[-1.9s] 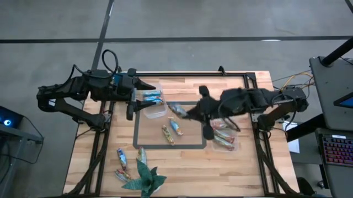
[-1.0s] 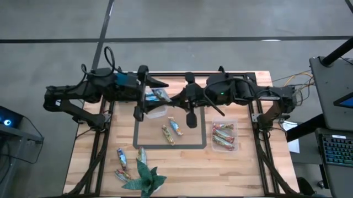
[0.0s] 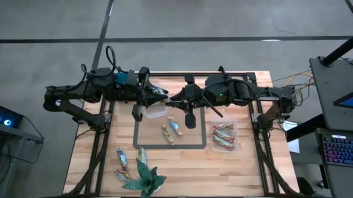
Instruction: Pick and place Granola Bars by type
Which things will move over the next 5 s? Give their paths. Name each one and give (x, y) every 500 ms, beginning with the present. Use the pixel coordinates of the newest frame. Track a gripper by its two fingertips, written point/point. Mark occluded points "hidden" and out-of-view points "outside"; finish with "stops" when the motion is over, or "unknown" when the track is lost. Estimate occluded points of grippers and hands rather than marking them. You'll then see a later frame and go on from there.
dark blue granola bar: (159, 96) (156, 94) (141, 83) hidden (125, 91) stops
robot's left gripper: (168, 93)/(168, 95) (160, 89)/(160, 90) (148, 80)/(148, 80) (136, 71)/(136, 71) (134, 83)/(134, 83) (130, 86)/(130, 87) (128, 86)/(128, 86) (129, 87)/(129, 88) (128, 89)/(128, 89) (127, 88)/(127, 90) (125, 79)/(128, 84)
robot's right gripper: (167, 102)/(167, 101) (174, 99)/(175, 89) (183, 110)/(184, 99) (190, 127)/(189, 116) (193, 132)/(191, 121) (195, 134)/(193, 123) (195, 135)/(193, 124) (194, 135)/(193, 124) (194, 131)/(193, 120) stops

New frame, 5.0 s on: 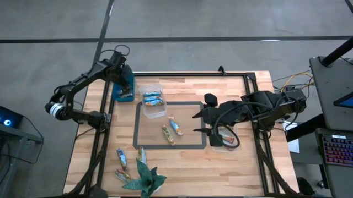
robot's left gripper: (125, 79)/(128, 84) (116, 77)/(122, 80) (113, 80)/(119, 80) (114, 84)/(120, 83) (114, 84)/(120, 83) (114, 84)/(120, 83) (116, 85)/(121, 85) (125, 91)/(129, 92) (136, 97)/(141, 100) (145, 110)/(150, 114) (152, 135)/(154, 143)
robot's right gripper: (194, 130)/(193, 119) (194, 127)/(193, 116) (213, 120)/(211, 109) (228, 116)/(226, 107) (233, 115)/(232, 107) (231, 120)/(229, 113) (228, 118)/(227, 112) (226, 117)/(226, 110) (224, 114)/(225, 107) stops

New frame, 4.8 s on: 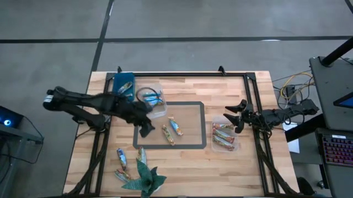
dark blue granola bar: (122, 159) (122, 159) (122, 159) (122, 159) (122, 159) (122, 159) (122, 159) (122, 159) (125, 158) (130, 140) (133, 111)
robot's left gripper: (151, 121)/(154, 127) (142, 142)/(140, 151) (126, 138)/(121, 145) (123, 140)/(117, 146) (123, 150)/(117, 156) (123, 153)/(118, 160) (124, 155)/(119, 162) (123, 158)/(118, 165) (126, 161)/(126, 161) (127, 148)/(127, 148) (136, 111)/(136, 111)

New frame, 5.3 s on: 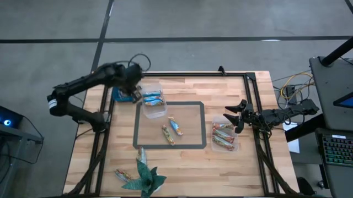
dark blue granola bar: (133, 87) (128, 84) (125, 82) (124, 82) (124, 83) (124, 83) (124, 83) (124, 83) hidden (124, 83) (124, 83)
robot's left gripper: (132, 89)/(132, 89) (130, 74)/(130, 74) (126, 78)/(126, 78) (124, 79)/(124, 79) (124, 79)/(124, 79) (122, 77)/(126, 79) (127, 67)/(131, 70) (147, 68)/(148, 72) (164, 86)/(163, 91) (173, 102)/(170, 106) (177, 112)/(171, 117)

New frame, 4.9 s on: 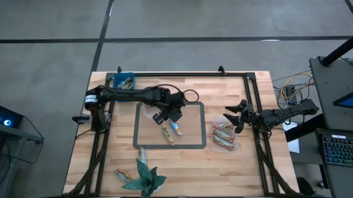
light blue granola bar: (175, 126) (175, 126) hidden hidden hidden hidden hidden (155, 92) (153, 99) (154, 104) (154, 107)
robot's left gripper: (176, 110)/(171, 115) (177, 122)/(171, 126) (179, 125)/(173, 129) (177, 128)/(173, 130) (177, 127)/(177, 127) (179, 118)/(179, 118) (171, 97)/(171, 97) (160, 91)/(160, 91) (153, 97)/(153, 97) (156, 101)/(156, 101) (156, 105)/(156, 105)

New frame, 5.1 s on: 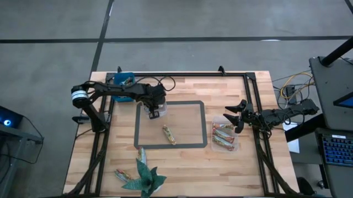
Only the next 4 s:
robot's left gripper: (156, 106)/(156, 106) (157, 104)/(157, 107) (156, 103)/(156, 108) (161, 106)/(159, 111) (166, 114)/(163, 119) (167, 125)/(163, 129) (171, 136)/(167, 139) (171, 137)/(168, 140) (169, 137)/(169, 137)

